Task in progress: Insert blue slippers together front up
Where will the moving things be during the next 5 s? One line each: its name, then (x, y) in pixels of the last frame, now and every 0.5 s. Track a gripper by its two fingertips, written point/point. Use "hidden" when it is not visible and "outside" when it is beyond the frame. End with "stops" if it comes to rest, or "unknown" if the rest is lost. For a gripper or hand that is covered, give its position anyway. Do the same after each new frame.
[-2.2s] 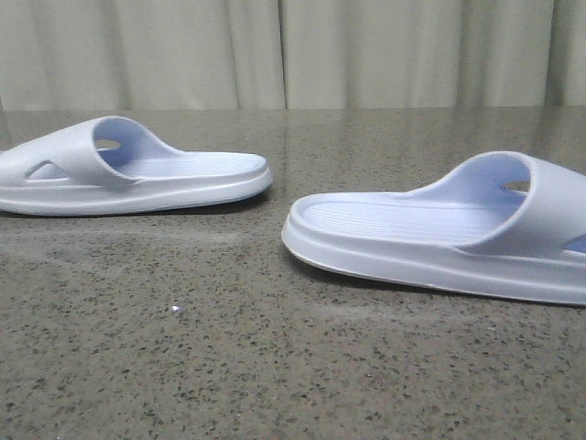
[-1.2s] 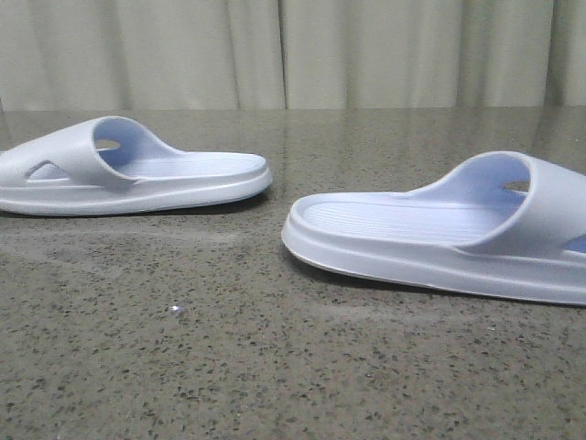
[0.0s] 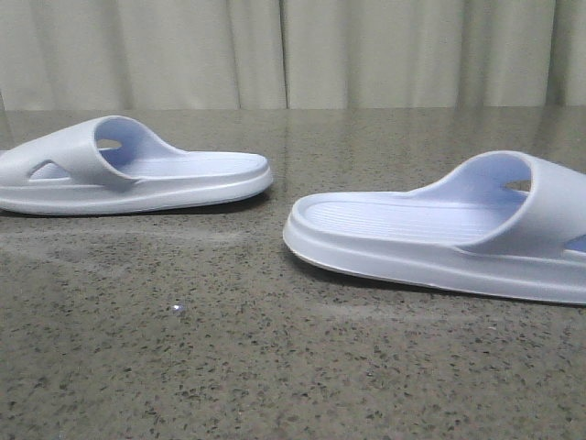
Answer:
pale blue slipper: (462, 236) (462, 236) (462, 236) (462, 236) (462, 236) (462, 236) (462, 236) (462, 236) (457, 235) (449, 221) (443, 208)

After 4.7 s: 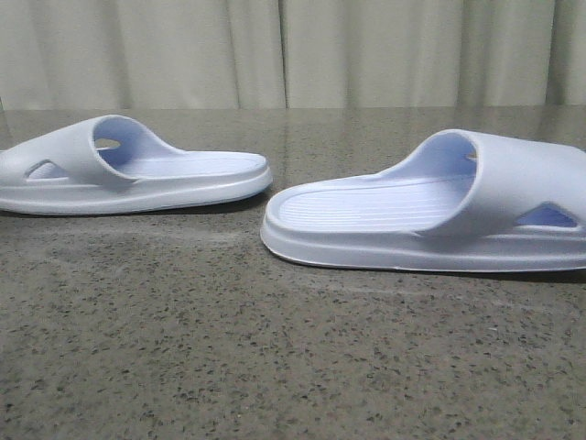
pale blue slipper: (126, 172) (126, 172) (126, 172) (133, 172) (133, 170) (131, 146) (128, 116) (129, 94) (130, 96) (134, 101) (134, 106)
pale blue slipper: (446, 211) (441, 206) (439, 204) (439, 204) (439, 204) (428, 146) (414, 74) (404, 37) (339, 65) (288, 86) (252, 91)
left gripper: outside outside outside (27, 139)/(4, 201) (19, 142)/(5, 178) outside outside outside outside (14, 50)/(6, 72) (26, 44)/(15, 67)
right gripper: outside outside outside outside outside outside outside (539, 25)/(550, 47) (469, 58)/(479, 77) (412, 85)/(421, 103) (363, 94)/(371, 110)

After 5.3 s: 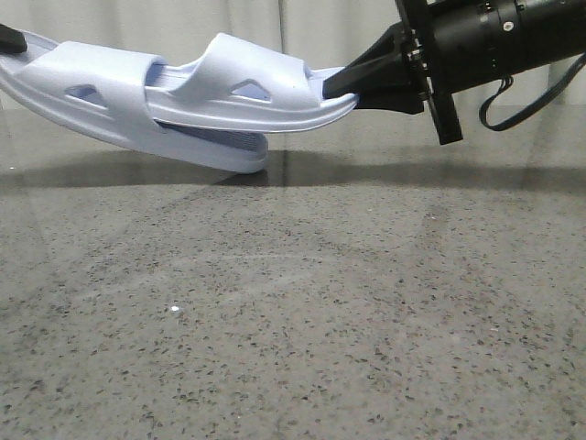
pale blue slipper: (127, 107) (128, 102) (133, 98) (132, 117) (131, 153) (132, 160) stops
pale blue slipper: (226, 90) (229, 91) (244, 99) (237, 111) (221, 119) (215, 114) (215, 114) (219, 116) stops
left gripper: (25, 44)/(15, 66) (24, 41)/(14, 64) (26, 34)/(15, 58) (25, 51)/(11, 92) (24, 81)/(3, 154) outside outside outside outside outside outside
right gripper: (323, 88)/(331, 104) (338, 83)/(346, 102) (409, 60)/(420, 86) (472, 26)/(485, 54) (492, 10)/(505, 38) (494, 15)/(508, 41) outside outside outside outside outside

